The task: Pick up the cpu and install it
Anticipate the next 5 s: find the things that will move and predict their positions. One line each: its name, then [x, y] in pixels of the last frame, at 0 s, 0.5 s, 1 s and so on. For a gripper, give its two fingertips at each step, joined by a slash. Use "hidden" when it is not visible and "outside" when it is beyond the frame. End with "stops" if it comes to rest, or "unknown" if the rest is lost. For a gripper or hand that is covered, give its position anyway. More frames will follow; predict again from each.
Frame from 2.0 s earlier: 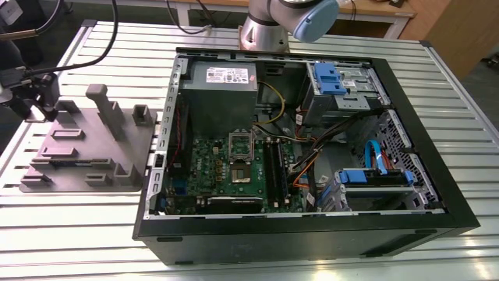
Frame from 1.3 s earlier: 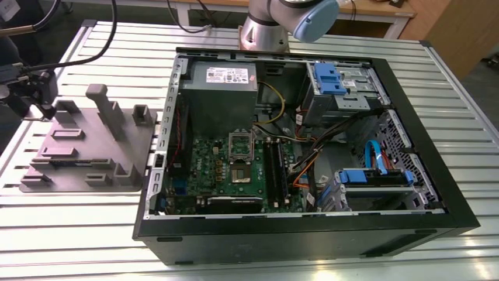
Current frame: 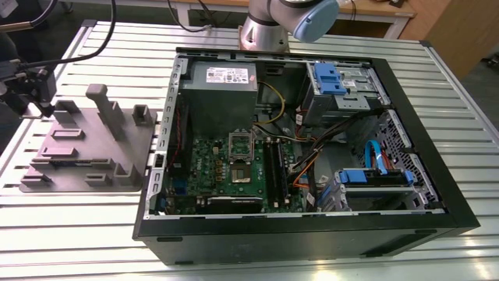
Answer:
thin square CPU chip: [33, 117] [32, 116] [31, 115] [30, 114] [28, 113] [27, 112] [26, 111] [25, 111] stops
gripper: [54, 121]/[32, 120] [53, 120]/[31, 119] [52, 119]/[30, 118] [51, 118]/[29, 117] [51, 117]/[28, 116] [50, 116]/[27, 115] [49, 115]/[27, 114] stops

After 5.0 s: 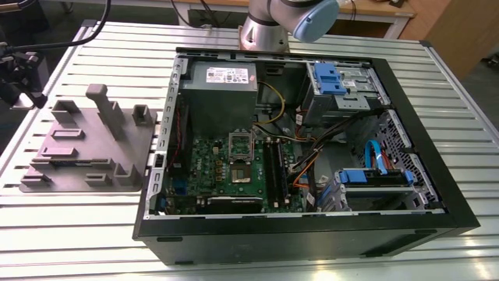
thin square CPU chip: [23, 108] [22, 107] [21, 106] [20, 105] [19, 104] [18, 103] [17, 103] stops
gripper: [47, 112]/[24, 111] [46, 111]/[23, 110] [45, 110]/[22, 109] [44, 108]/[21, 108] [43, 108]/[20, 107] [42, 107]/[19, 106] stops

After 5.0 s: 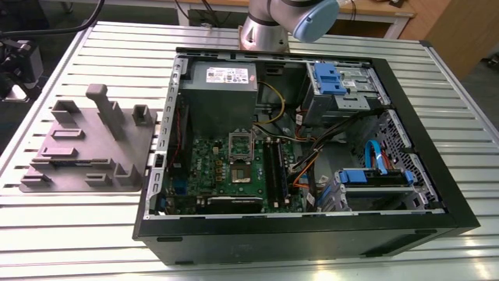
thin square CPU chip: [14, 101] [14, 101] [13, 100] [12, 98] [11, 96] [9, 93] [7, 91] stops
gripper: [40, 104]/[16, 103] [41, 104]/[17, 103] [40, 104]/[17, 103] [39, 102]/[15, 101] [37, 100]/[13, 99] [35, 98]/[11, 97] [33, 96]/[9, 95] stops

